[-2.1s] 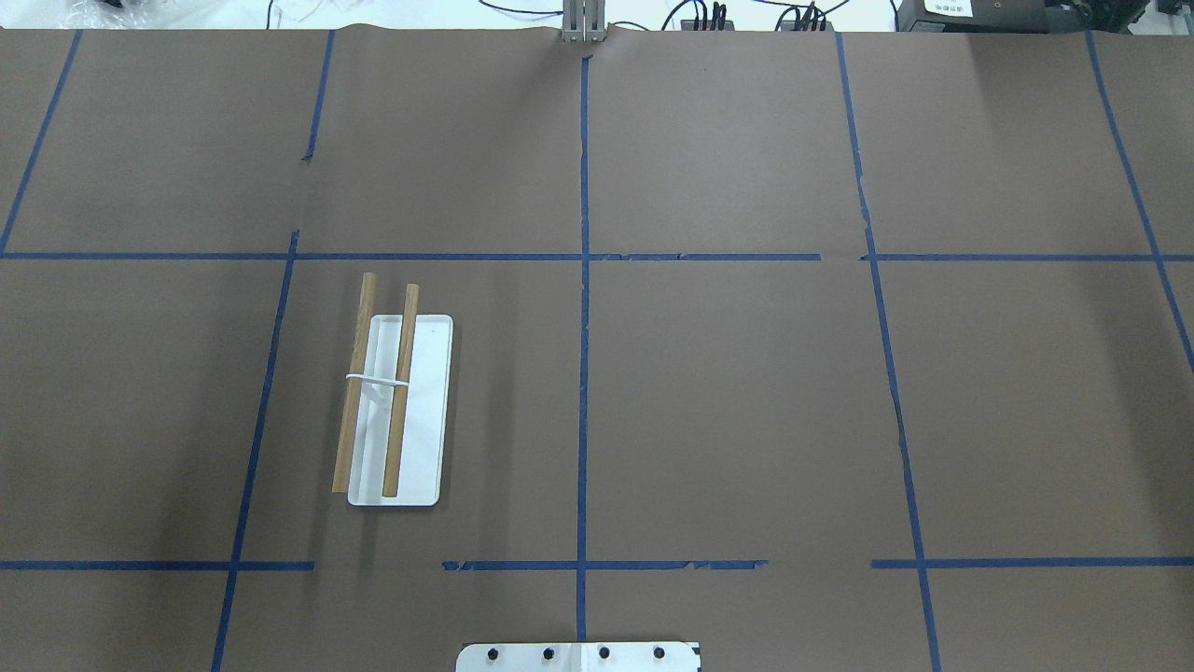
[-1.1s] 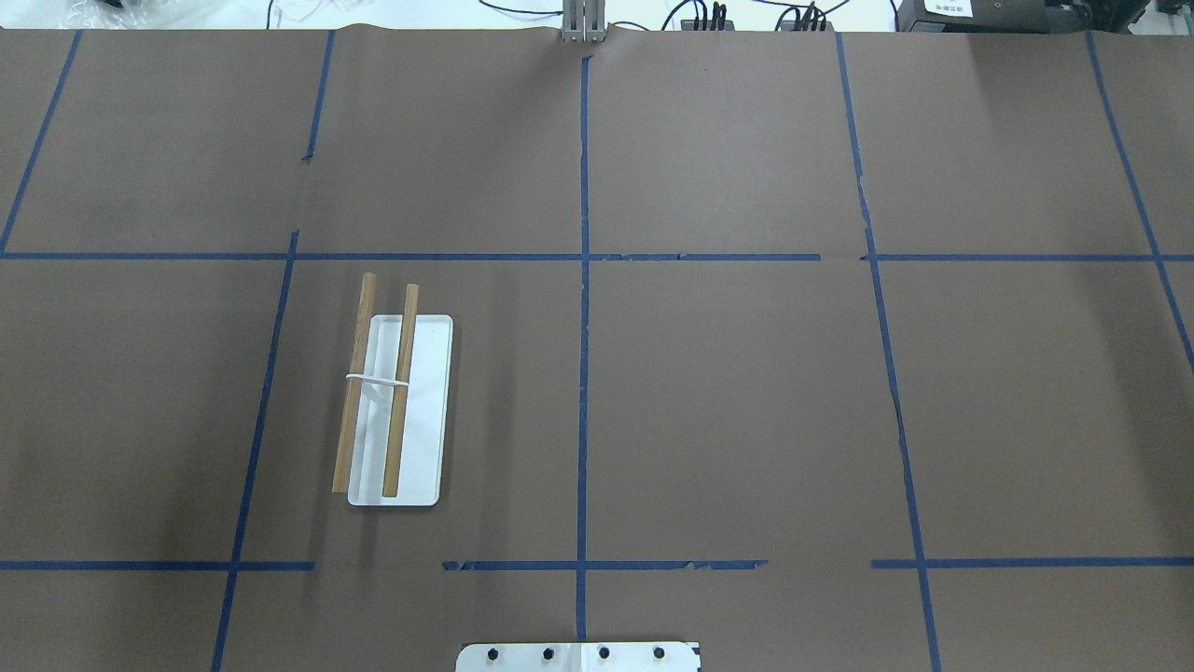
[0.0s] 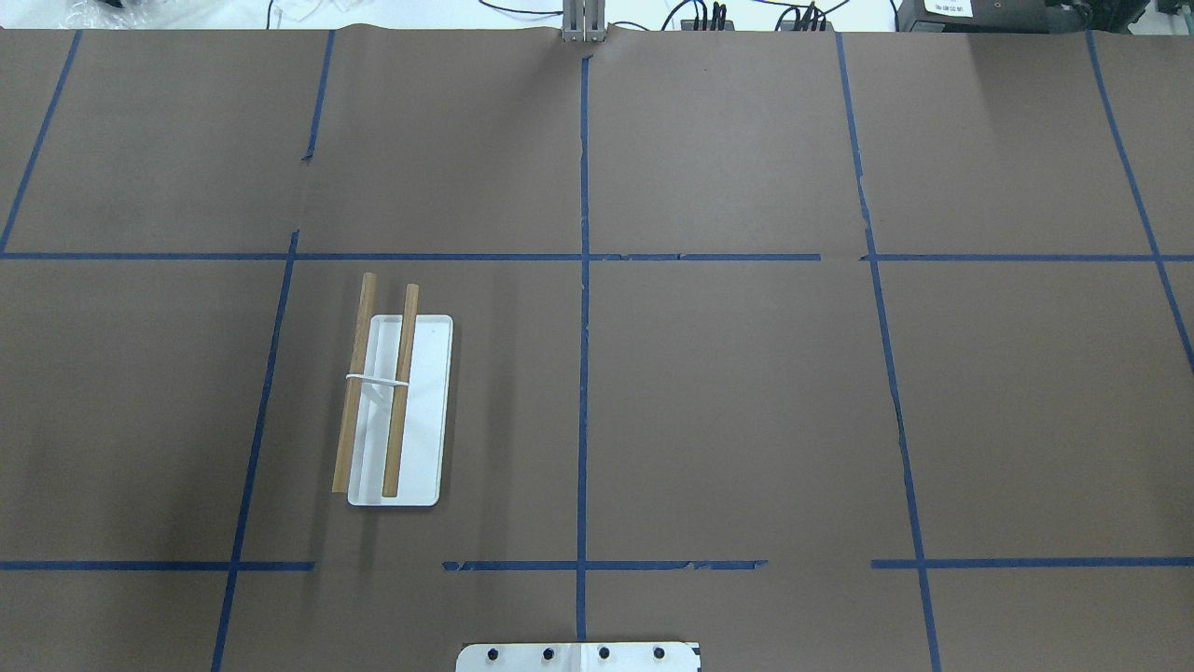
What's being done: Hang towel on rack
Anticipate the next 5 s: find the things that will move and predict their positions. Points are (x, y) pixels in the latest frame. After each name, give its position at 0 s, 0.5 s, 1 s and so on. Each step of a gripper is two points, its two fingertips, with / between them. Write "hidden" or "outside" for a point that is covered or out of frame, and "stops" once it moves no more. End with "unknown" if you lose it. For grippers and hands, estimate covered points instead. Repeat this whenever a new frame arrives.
purple towel: hidden hidden hidden hidden hidden hidden (865, 103) (679, 225) (611, 272) (592, 282) (588, 284)
robot's left gripper: outside outside outside outside outside outside (128, 88)/(185, 63) (299, 126)/(351, 80) (422, 169)/(478, 115) (502, 203)/(562, 151) (544, 224)/(605, 176)
robot's right gripper: outside outside outside outside outside (1049, 57)/(1053, 58) (847, 103)/(851, 104) (680, 228)/(684, 227) (617, 276)/(621, 275) (602, 285)/(606, 284) (598, 287)/(603, 285)

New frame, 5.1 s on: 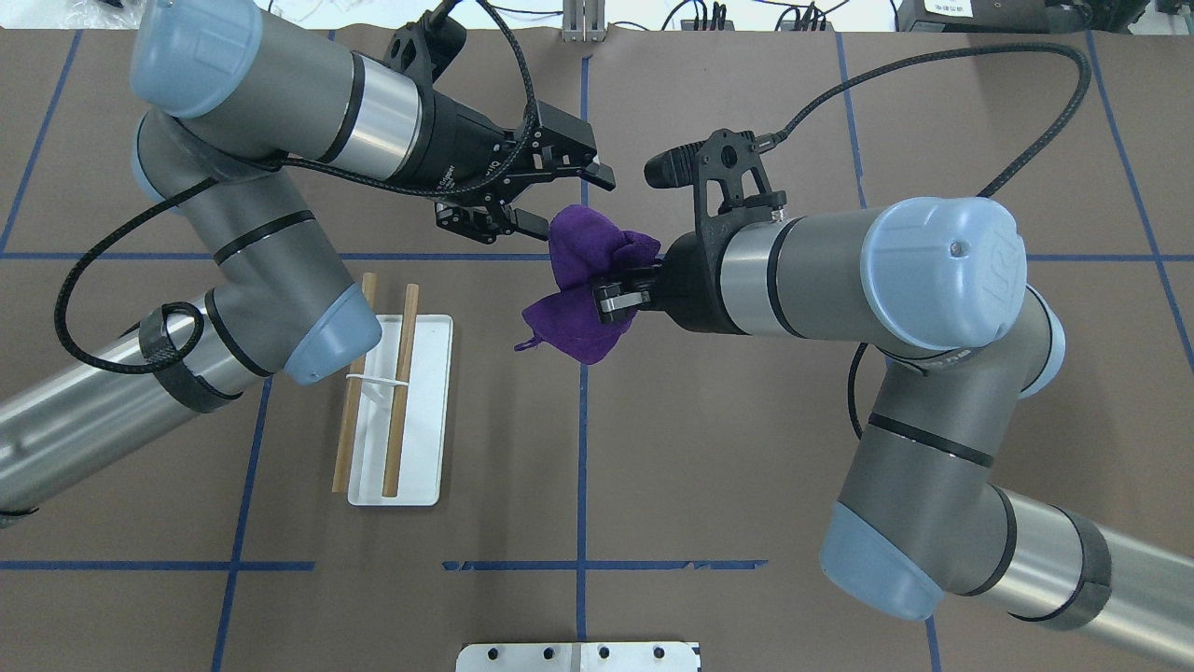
purple towel: (588, 284) (588, 285) (587, 292) (584, 300) (592, 281) (589, 277) (584, 267) (574, 292) (527, 366) (407, 366) (343, 377)
robot's left gripper: (550, 228)/(610, 182) (566, 239)/(621, 199) (597, 225)/(601, 222) (597, 223)/(599, 222) (598, 221)/(600, 220) (599, 215)/(601, 214) (594, 163)/(596, 162) (572, 215)/(574, 214) (483, 272)/(485, 271) (307, 291)/(309, 289) (208, 307)/(211, 306)
robot's right gripper: (597, 287)/(602, 285) (597, 287)/(601, 285) (598, 287)/(602, 285) (593, 292)/(604, 288) (574, 309)/(644, 284) (688, 375)/(770, 345) (824, 363)/(914, 330) (966, 267)/(1055, 229) (1128, 225)/outside outside outside

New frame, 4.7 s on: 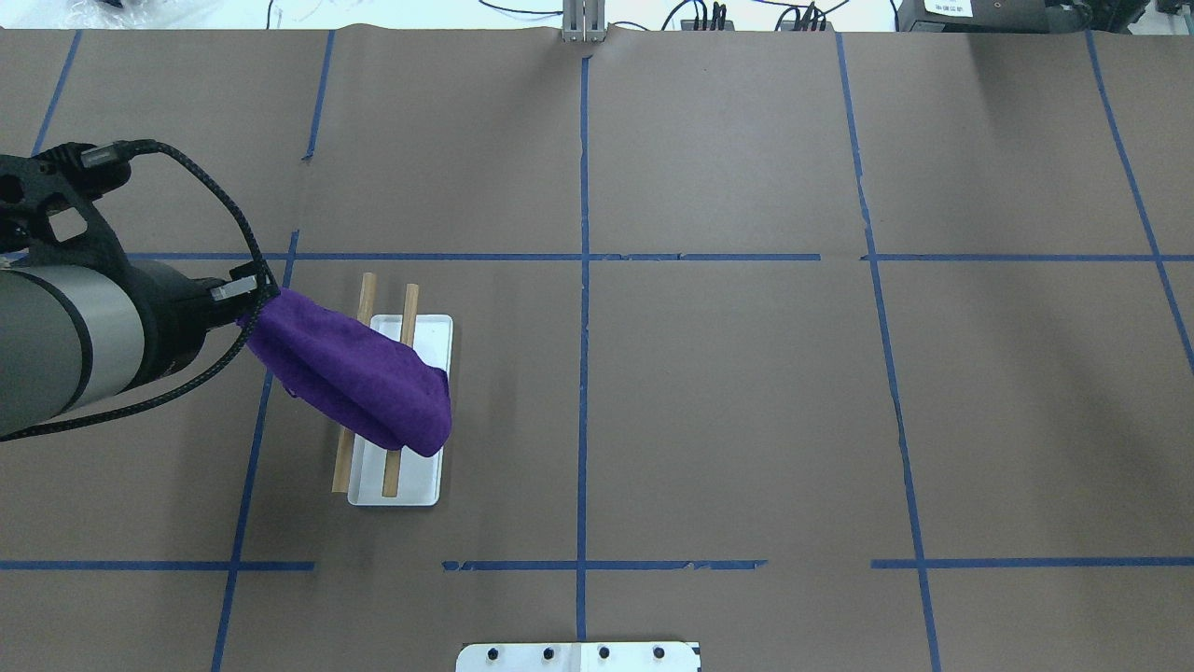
purple towel: (356, 377) (344, 379) (382, 388) stops
robot's left gripper: (255, 297)/(257, 296) (201, 310)/(206, 309) (161, 318)/(234, 308) (100, 254)/(201, 264) outside/(65, 181) outside outside outside stops

